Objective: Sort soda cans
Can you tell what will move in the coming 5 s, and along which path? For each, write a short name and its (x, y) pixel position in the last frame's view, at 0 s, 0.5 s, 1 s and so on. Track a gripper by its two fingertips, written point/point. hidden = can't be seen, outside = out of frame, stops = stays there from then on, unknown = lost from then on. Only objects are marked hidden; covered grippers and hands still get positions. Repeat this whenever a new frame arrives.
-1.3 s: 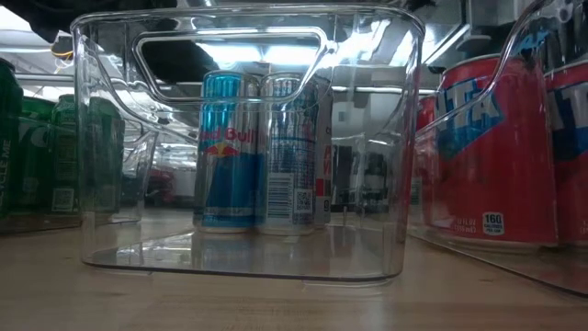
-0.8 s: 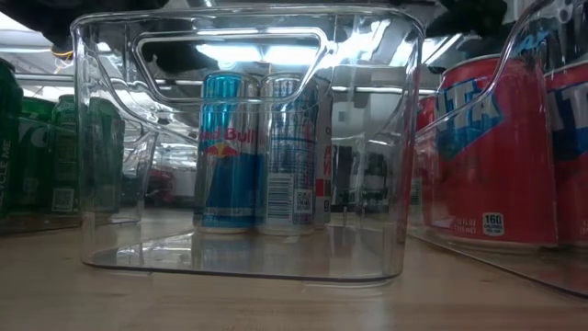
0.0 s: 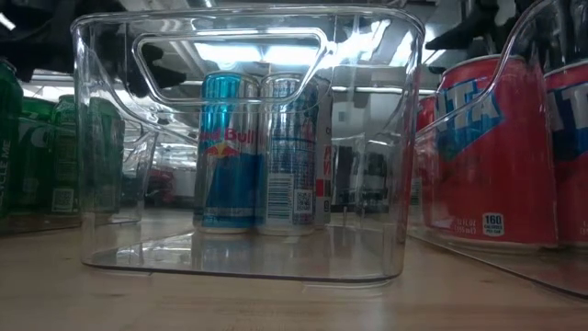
robot's left gripper: (185, 79)/(164, 58) (181, 96)/(164, 76) (172, 106)/(155, 84) (166, 109)/(153, 87) (165, 107)/(152, 85) (165, 109)/(154, 87) (161, 100)/(159, 98) stops
robot's right gripper: (426, 81)/(416, 43) (431, 102)/(417, 66) (433, 116)/(421, 79) (446, 123)/(436, 86) (455, 111)/(443, 77) (452, 106)/(444, 83) (448, 95)/(448, 94) stops

